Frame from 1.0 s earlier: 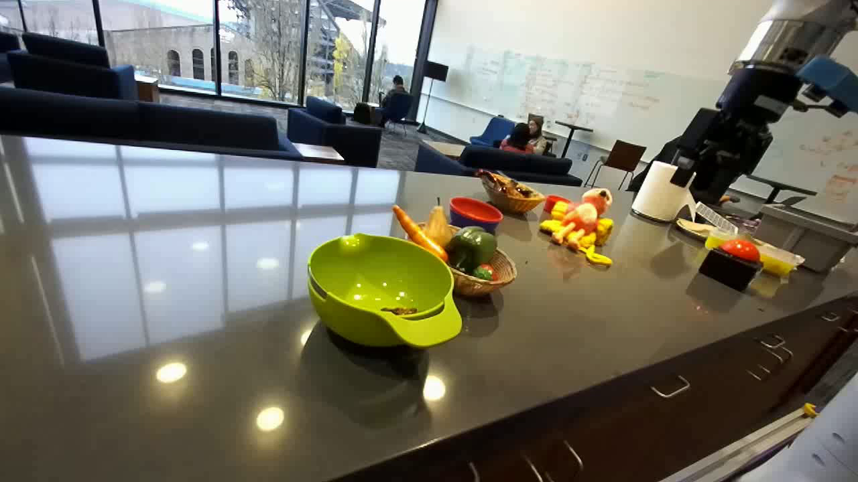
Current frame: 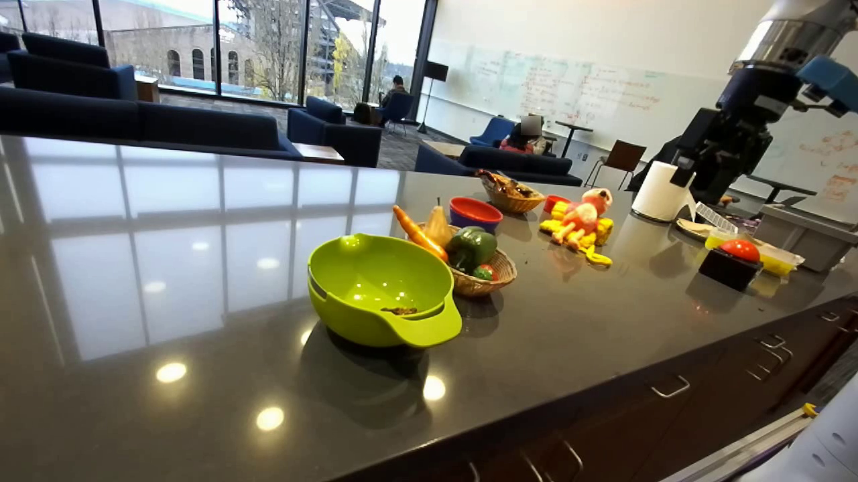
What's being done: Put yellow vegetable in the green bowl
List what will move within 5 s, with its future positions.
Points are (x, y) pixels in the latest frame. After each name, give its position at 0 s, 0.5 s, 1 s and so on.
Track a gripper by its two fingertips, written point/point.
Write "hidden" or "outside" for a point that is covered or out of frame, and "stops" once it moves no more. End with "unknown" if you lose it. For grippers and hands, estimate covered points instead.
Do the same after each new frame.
robot gripper: (677, 185)/(708, 201) (663, 188)/(696, 202) (620, 198)/(654, 207) (564, 202)/(596, 209) (515, 201)/(547, 207) (465, 199)/(498, 206) (426, 203)/(458, 209) (416, 216)/(447, 219) (423, 219)/(442, 214) (427, 209)/(442, 203) (431, 197)/(444, 191)

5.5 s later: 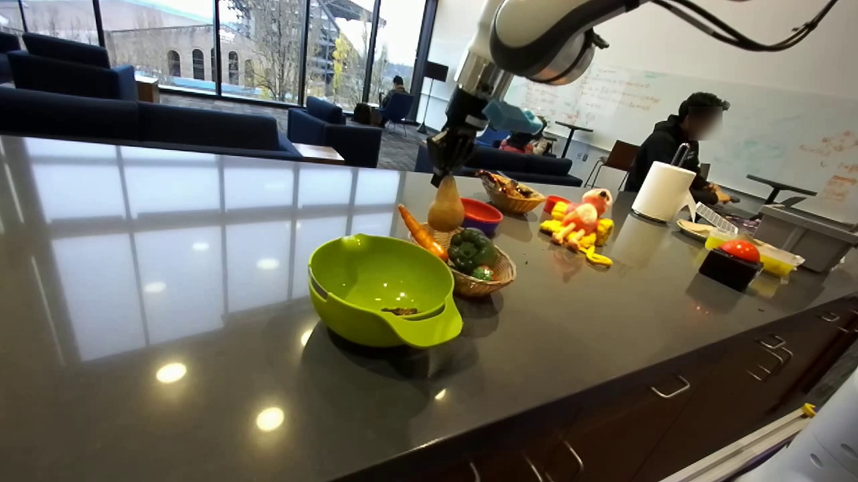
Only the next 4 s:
yellow pear: (446, 206) (435, 206) (423, 205) (421, 238) (397, 280) (382, 282) stops
robot gripper: (436, 183)/(445, 178) (423, 180)/(435, 173) (411, 177)/(424, 168) (409, 200)/(423, 192) (410, 218)/(431, 217) (426, 193)/(460, 196) (462, 167)/(503, 173) (520, 159)/(560, 166) (564, 155)/(603, 162)

